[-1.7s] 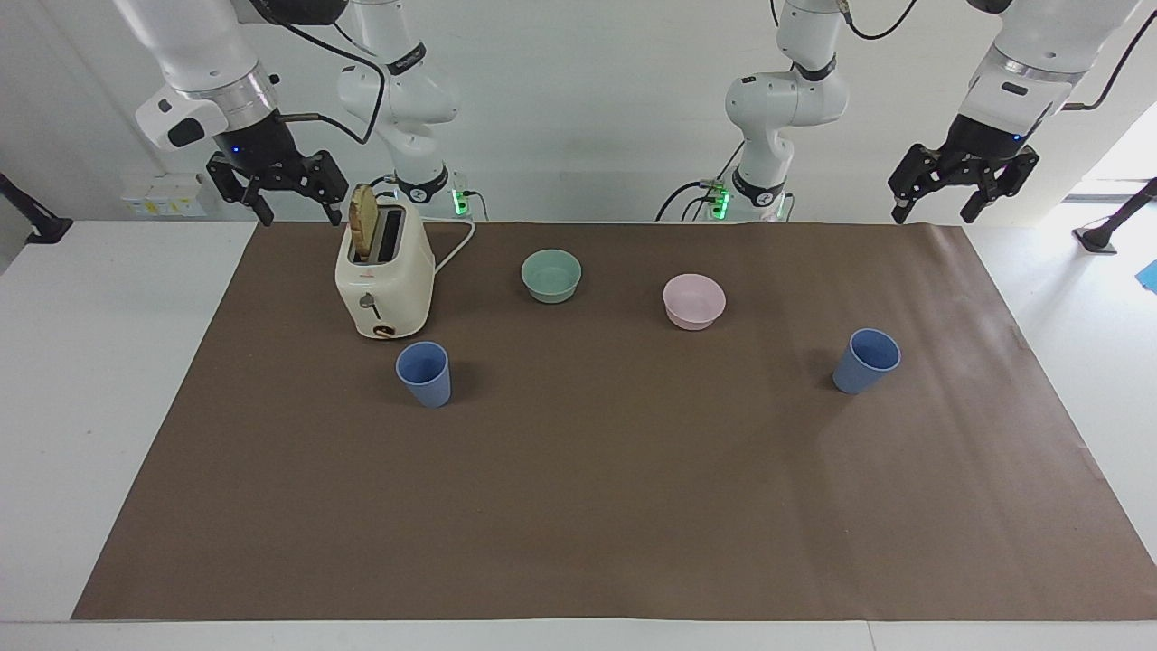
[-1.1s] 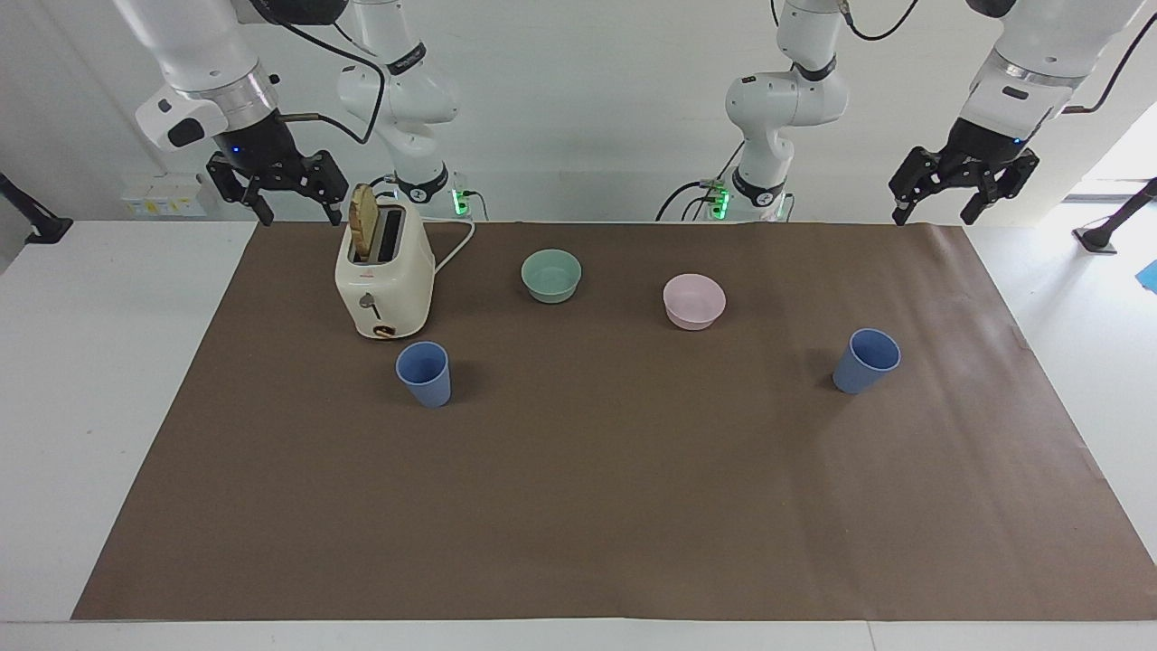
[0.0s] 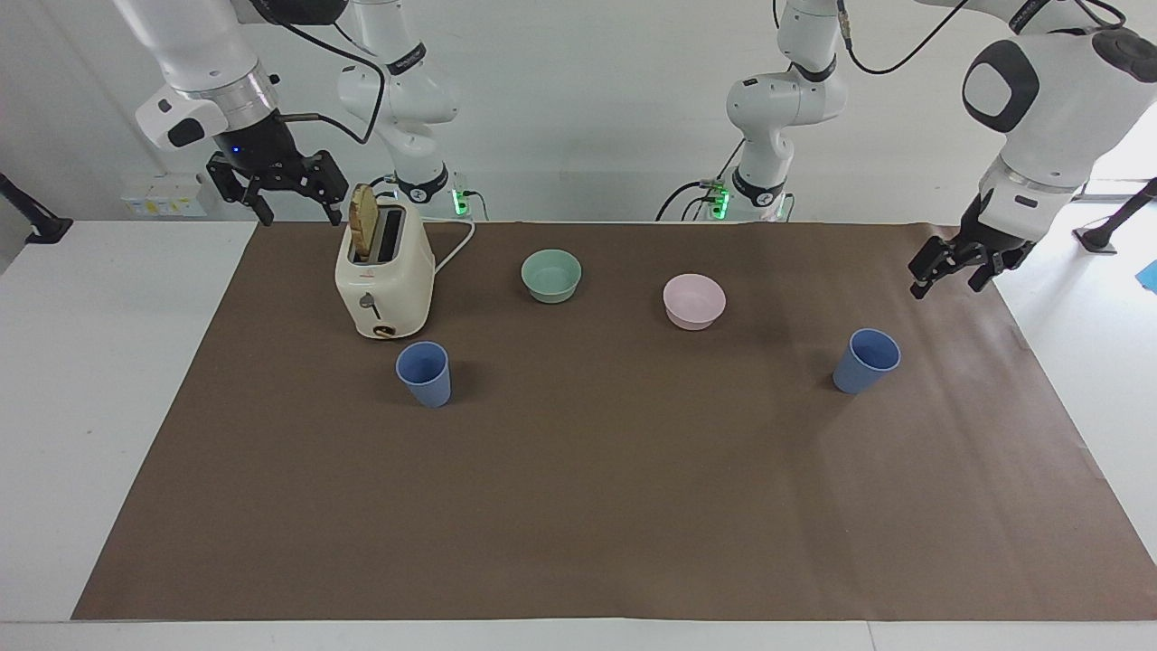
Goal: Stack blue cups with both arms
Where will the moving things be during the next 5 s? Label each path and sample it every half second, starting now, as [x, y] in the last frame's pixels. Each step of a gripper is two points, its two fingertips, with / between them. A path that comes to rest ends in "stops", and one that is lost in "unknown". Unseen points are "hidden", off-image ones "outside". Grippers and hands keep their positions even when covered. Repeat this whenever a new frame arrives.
blue cup: [866, 360] [866, 360] [866, 360] [869, 362] [853, 368] [761, 374] [694, 383] [632, 392] [623, 394] stops
robot's left gripper: [917, 308]/[969, 299] [888, 346]/[935, 338] [873, 354]/[915, 347] [885, 356]/[888, 355] [911, 362]/[913, 361] [752, 369]/[754, 368] [660, 381]/[662, 380] [642, 388]/[644, 388] [637, 392]/[662, 389] [699, 383]/[750, 372] [809, 351]/[865, 343]
robot's right gripper: [272, 221]/[335, 221] [272, 221]/[335, 221] [272, 221]/[335, 221] [272, 221]/[335, 221] [272, 221]/[335, 221] [272, 221]/[335, 221] [272, 221]/[335, 221] [272, 221]/[335, 221] [273, 221]/[335, 222] [309, 278]/[367, 277] [350, 341]/[404, 338]

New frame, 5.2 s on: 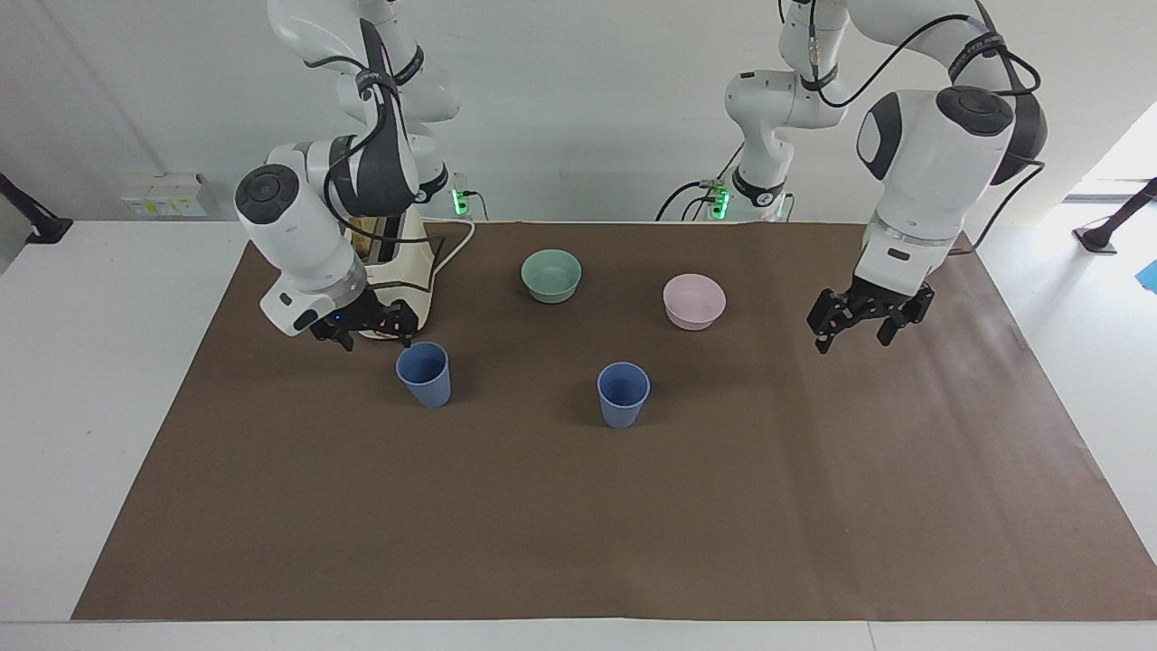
blue cup: [425, 373] [425, 373] [425, 374] [432, 365] [481, 347] [560, 331] [614, 329] [622, 349] [625, 363] [624, 370] [624, 374]
robot's left gripper: [832, 345]/[889, 338] [881, 313]/[942, 311] [888, 246]/[952, 245] [886, 228]/[952, 227] stops
robot's right gripper: [353, 350]/[406, 347] [366, 374]/[417, 370] [388, 379]/[413, 377] [399, 370]/[401, 370] [458, 341]/[460, 341] [541, 326]/[544, 326] [590, 323]/[593, 323] [598, 347]/[600, 347] [598, 359]/[601, 359] [598, 368]/[601, 368] [597, 372]/[599, 372]

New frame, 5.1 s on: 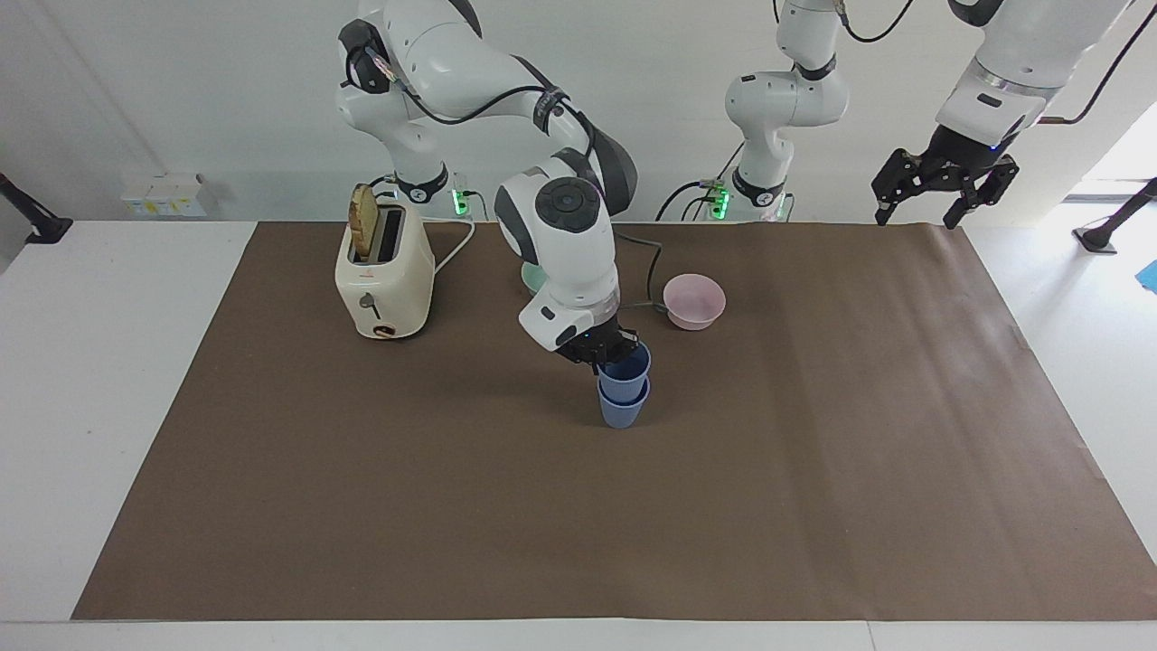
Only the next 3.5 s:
robot's right gripper: [596, 372]/[600, 372] [574, 370]/[618, 371] [486, 366]/[545, 370] [391, 335]/[457, 334] [305, 282]/[373, 280] [272, 262]/[339, 263] stops

